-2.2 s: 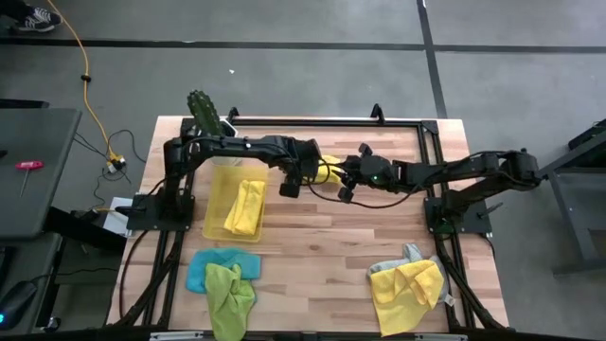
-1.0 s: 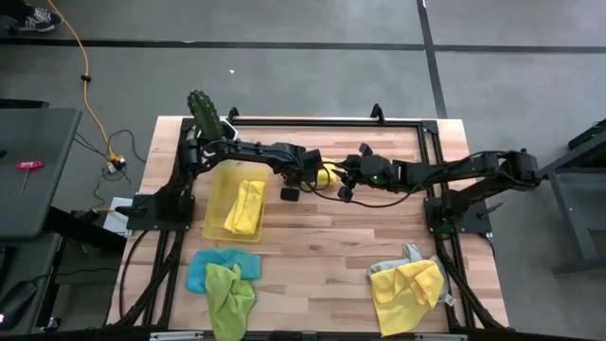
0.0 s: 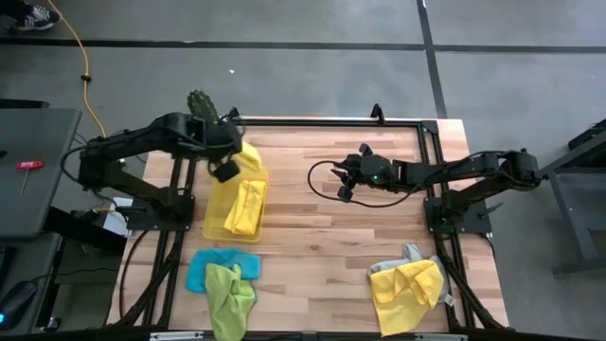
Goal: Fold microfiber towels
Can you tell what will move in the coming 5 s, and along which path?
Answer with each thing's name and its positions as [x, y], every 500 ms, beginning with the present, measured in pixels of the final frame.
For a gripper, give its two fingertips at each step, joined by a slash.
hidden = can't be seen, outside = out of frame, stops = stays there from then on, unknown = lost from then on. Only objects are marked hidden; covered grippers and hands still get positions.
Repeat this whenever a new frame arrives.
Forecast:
folded yellow towel: [241, 158] [239, 169] [237, 180] [234, 192] [230, 200] [226, 205] [218, 203] [218, 200] [223, 205] [225, 209] [225, 211]
robot's left gripper: [223, 147]/[223, 148] [220, 169]/[220, 169] [229, 170]/[229, 170] [232, 191]/[232, 191] [223, 213]/[223, 213] [221, 224]/[221, 225] [223, 204]/[223, 205] [213, 195]/[213, 195] [221, 219]/[221, 219] [229, 223]/[235, 226] [248, 201]/[257, 210]
robot's right gripper: [332, 170]/[334, 166] [332, 170]/[334, 166] [332, 170]/[334, 166] [331, 170]/[334, 166] [330, 169]/[333, 165] [330, 168]/[332, 164] [331, 164]/[333, 160] [331, 161]/[333, 157] stops

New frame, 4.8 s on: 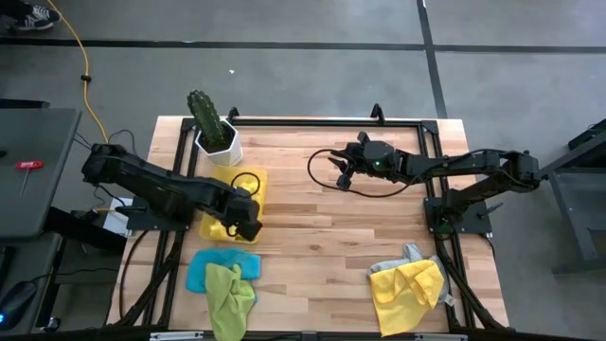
robot's left gripper: [236, 221]/[246, 227] [244, 192]/[249, 198] [246, 198]/[246, 198] [239, 191]/[239, 191] [248, 214]/[248, 214] [237, 227]/[237, 227] [228, 229]/[228, 229] [266, 203]/[266, 203] [274, 175]/[274, 175] [274, 179]/[274, 179] [274, 173]/[275, 176]

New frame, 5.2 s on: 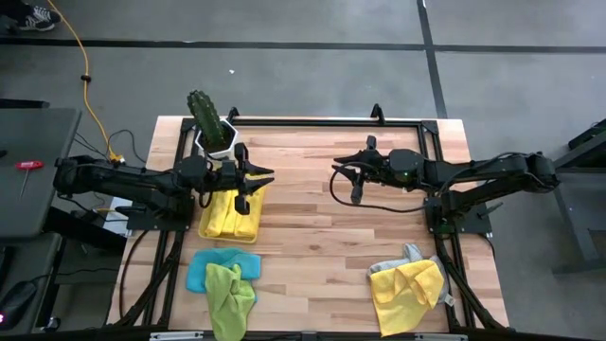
robot's left gripper: [275, 172]/[275, 178] [279, 170]/[280, 183] [281, 158]/[285, 172] [286, 172]/[288, 186] stops
robot's right gripper: [333, 166]/[334, 161] [333, 166]/[334, 161] [331, 193]/[332, 188] [373, 253]/[375, 248] [422, 294]/[423, 289] [423, 310]/[428, 301] [423, 311]/[430, 298] [419, 303]/[427, 293] [413, 309]/[420, 302] [418, 307]/[424, 300] [421, 305]/[427, 298]

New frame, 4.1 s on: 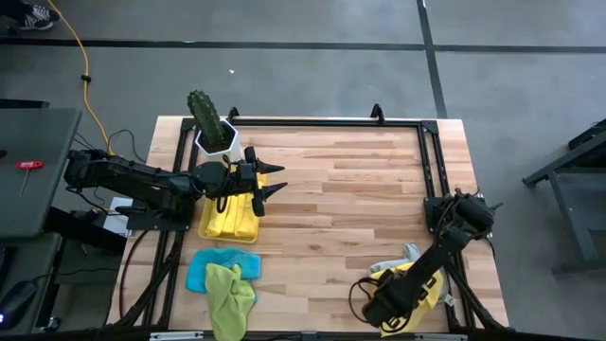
loose yellow microfiber towel: [404, 295] [405, 295] [405, 295] [402, 295] [388, 293] [311, 171] [339, 201] [341, 206] stops
robot's left gripper: [285, 169]/[288, 183] [285, 169]/[288, 183] [285, 169]/[288, 183] [285, 169]/[288, 183] [285, 169]/[288, 183] [285, 172]/[288, 186] [285, 172]/[288, 186] [302, 186]/[304, 199] [321, 204]/[321, 216] [311, 210]/[311, 221] [310, 212]/[310, 219]
robot's right gripper: [415, 306]/[422, 300] [420, 306]/[426, 300] [421, 305]/[428, 298] [428, 297]/[429, 297] [362, 243]/[362, 243] [339, 185]/[339, 185] [358, 225]/[358, 225] [373, 239]/[373, 239] [366, 233]/[366, 233] [367, 238]/[367, 238] [382, 272]/[387, 266]

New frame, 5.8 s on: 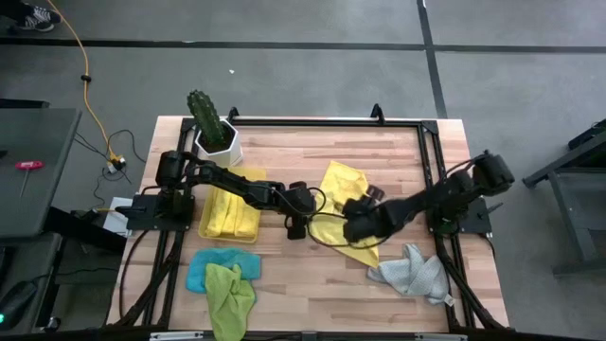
robot's left gripper: [310, 212]/[310, 219] [312, 211]/[312, 218] [312, 211]/[312, 218] [312, 211]/[312, 218] [311, 211]/[311, 219] [311, 211]/[311, 219] [311, 211]/[311, 219] [311, 211]/[311, 219] [313, 208]/[312, 215] [319, 205]/[318, 213] [316, 232]/[311, 240]
robot's right gripper: [349, 213]/[354, 203] [335, 200]/[338, 190] [333, 203]/[335, 193] [335, 197]/[336, 195] [354, 191]/[354, 191] [388, 191]/[388, 191] [397, 190]/[397, 190] [403, 197]/[410, 190] [361, 217]/[365, 209] [357, 199]/[363, 192] [342, 176]/[349, 171]

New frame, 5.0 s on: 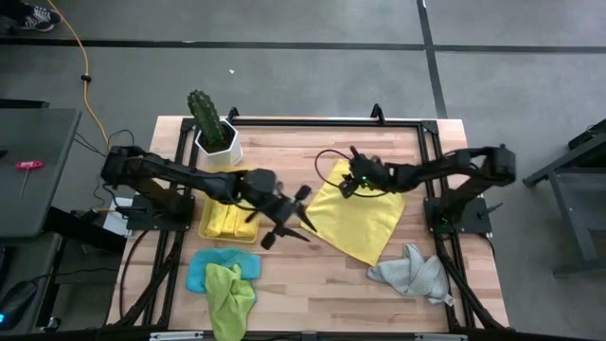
loose yellow microfiber towel: [355, 212] [352, 210] [346, 205] [344, 202] [343, 201] [343, 200] [340, 199] [337, 197] stops
robot's left gripper: [316, 232]/[311, 240] [286, 197]/[284, 207] [286, 191]/[285, 201] [286, 190]/[285, 200] [286, 188]/[286, 198] [286, 186]/[286, 195] [286, 186]/[286, 195] [286, 187]/[286, 196] [310, 204]/[310, 212] [305, 233]/[303, 243] [297, 229]/[294, 244]
robot's right gripper: [342, 176]/[349, 171] [340, 167]/[340, 167] [324, 163]/[324, 163] [304, 159]/[304, 159] [335, 173]/[335, 173] [326, 161]/[326, 161] [307, 164]/[307, 164] [340, 167]/[340, 167] [355, 183]/[355, 183] stops

